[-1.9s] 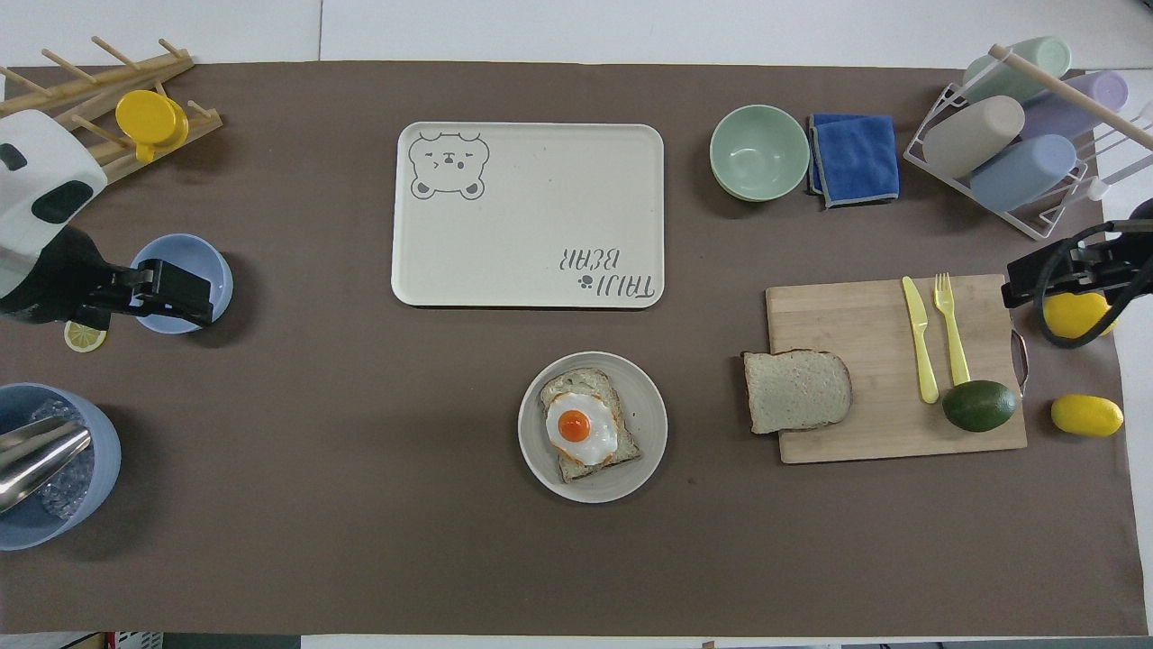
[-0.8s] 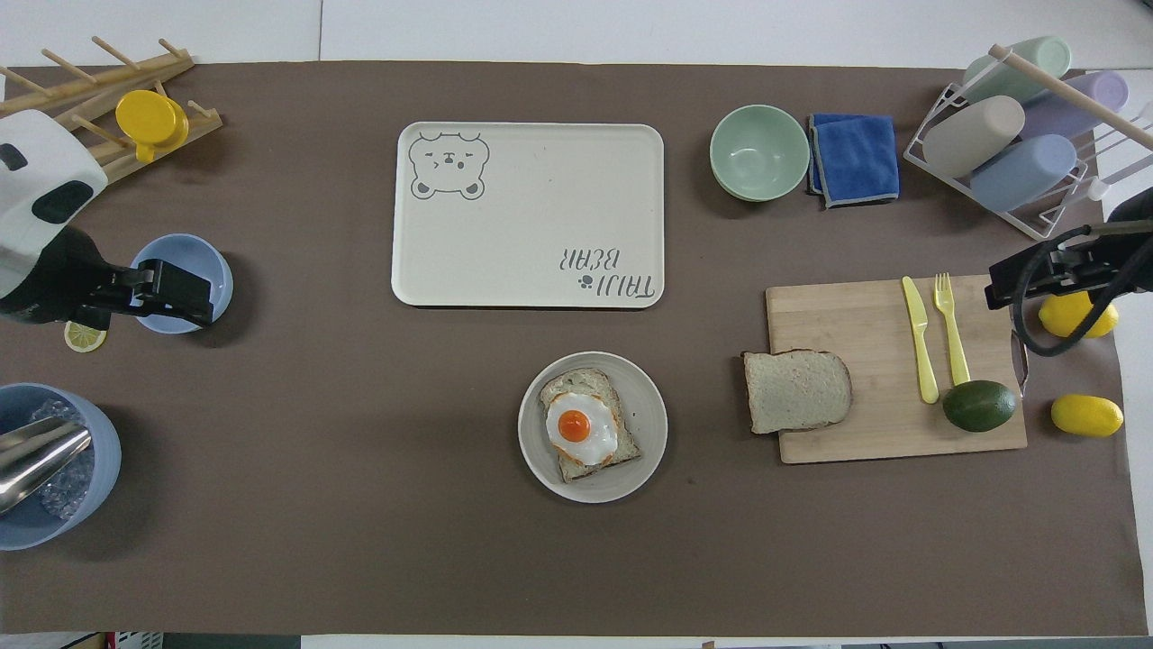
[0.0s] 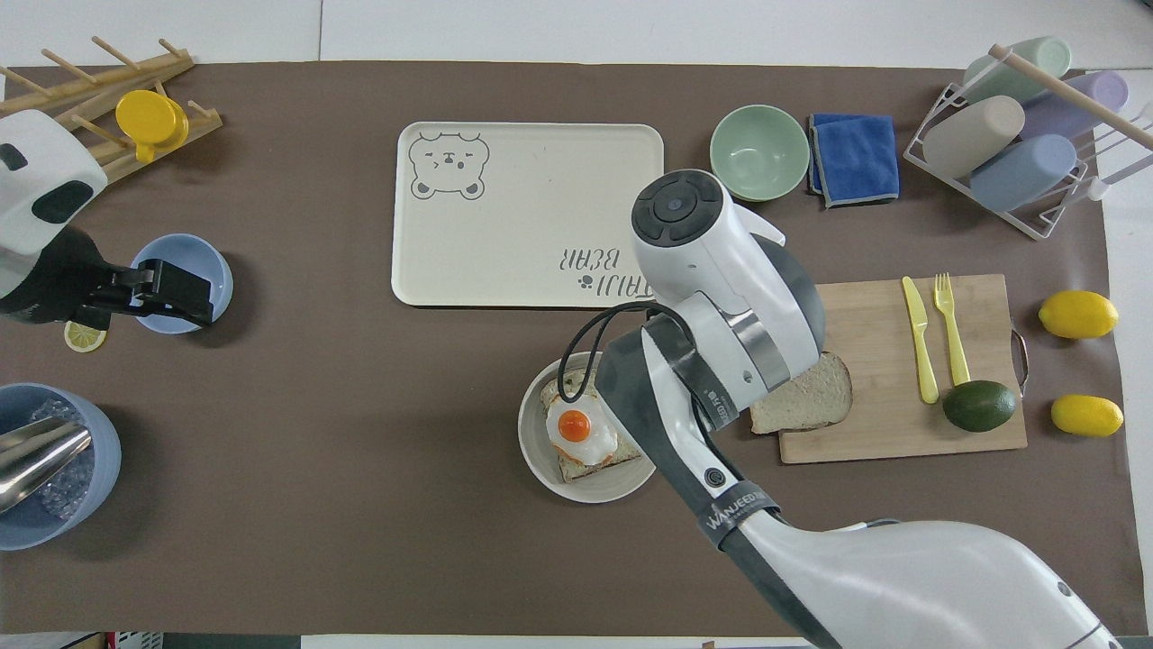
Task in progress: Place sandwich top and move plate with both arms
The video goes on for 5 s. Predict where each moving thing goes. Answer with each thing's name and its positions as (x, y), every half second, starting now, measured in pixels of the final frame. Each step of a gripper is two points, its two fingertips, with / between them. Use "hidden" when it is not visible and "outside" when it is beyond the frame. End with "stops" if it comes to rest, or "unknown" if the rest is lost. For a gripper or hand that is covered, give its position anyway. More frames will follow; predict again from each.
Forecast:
plain bread slice: (796, 391) (796, 391) (796, 391) (796, 391) (805, 386) hidden (584, 416) (589, 412) stops
robot's right gripper: (754, 337)/(684, 344) (774, 363)/(714, 369) (784, 386)/(731, 392) (793, 397)/(742, 404) (786, 406)/(758, 410) (754, 389)/(744, 391) (588, 433)/(582, 434) (568, 439)/(563, 440) (586, 420)/(539, 424) (802, 323)/(714, 315) (1015, 310)/(915, 300)

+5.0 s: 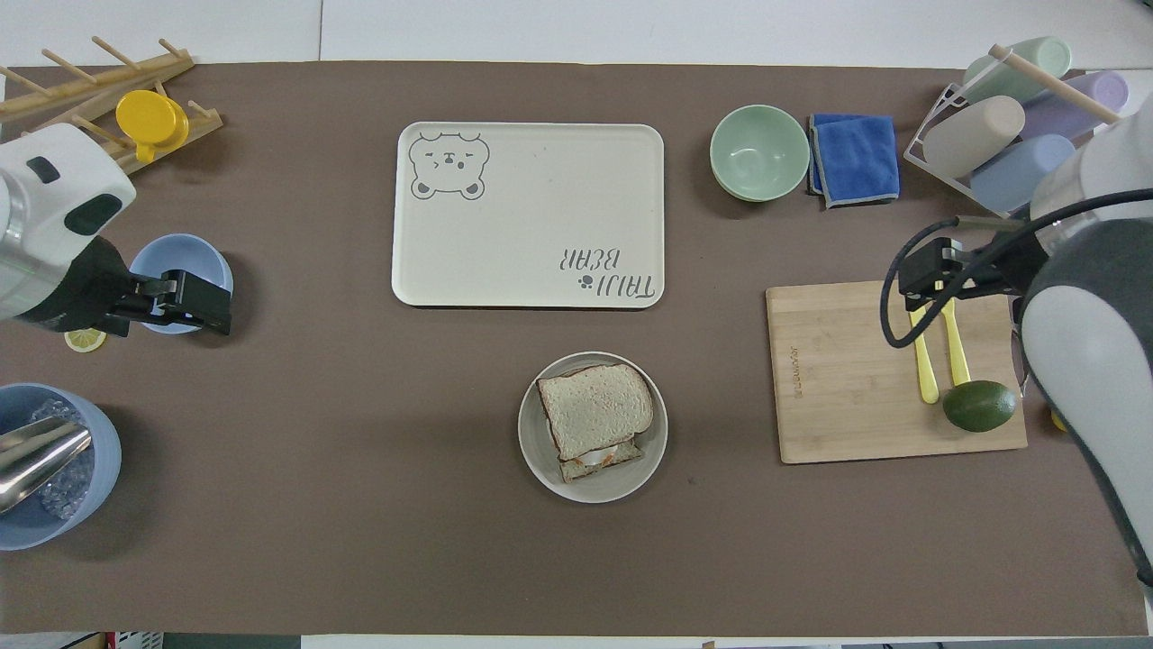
plain bread slice: (594, 409) (594, 409) (594, 409) (594, 409) (594, 409) (594, 405) (591, 392) (543, 270) (526, 200) stops
round white plate: (593, 427) (593, 427) (593, 427) (593, 427) (593, 427) (591, 424) (586, 412) (545, 295) (528, 223) stops
bread slice with fried egg: (589, 425) (589, 425) (589, 425) (589, 425) (589, 425) (588, 422) (584, 412) (544, 300) (526, 229) (531, 222) (535, 225)
robot's left gripper: (215, 320)/(118, 323) (366, 362)/(284, 367) (490, 405)/(421, 408) (522, 417)/(473, 421) (533, 426)/(493, 429) (529, 428)/(519, 429) (521, 413)/(517, 414) (469, 301)/(466, 302) (455, 228)/(452, 229) (462, 221)/(459, 222) (469, 219)/(436, 225)
robot's right gripper: (1009, 311)/(909, 300) (1081, 316)/(980, 317) (1109, 319)/(1005, 320) (1137, 316)/(1034, 313) stops

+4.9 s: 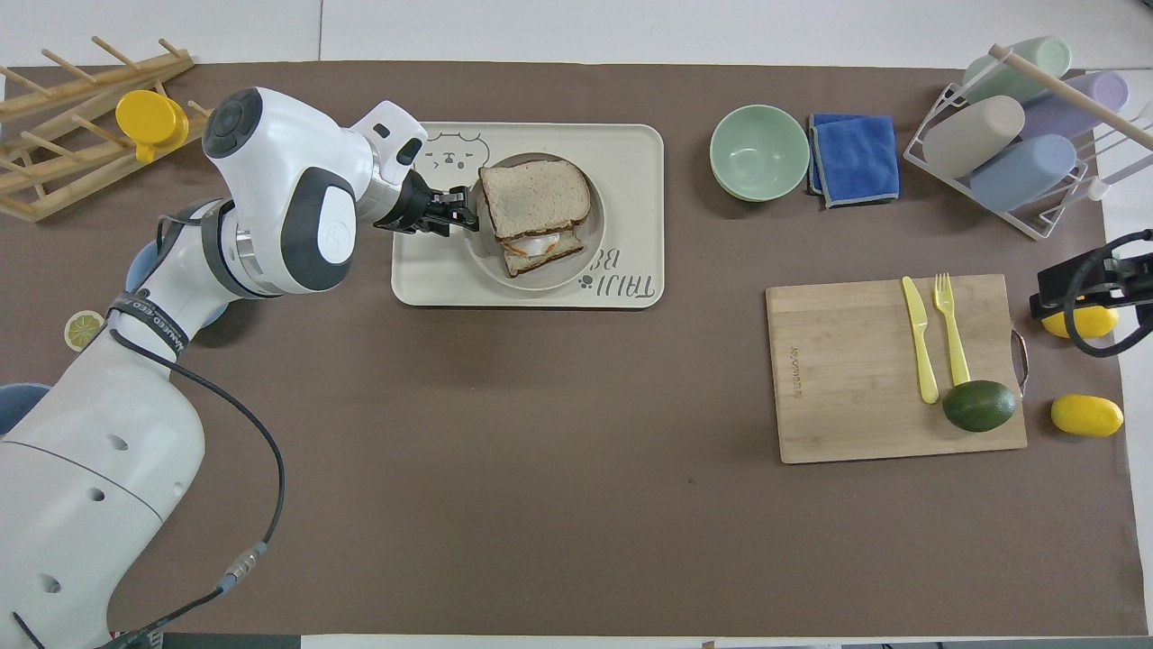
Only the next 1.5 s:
robot's left gripper: (471, 218)/(446, 224) (402, 185)/(344, 199) (234, 225)/(148, 231) (120, 319)/(12, 326)

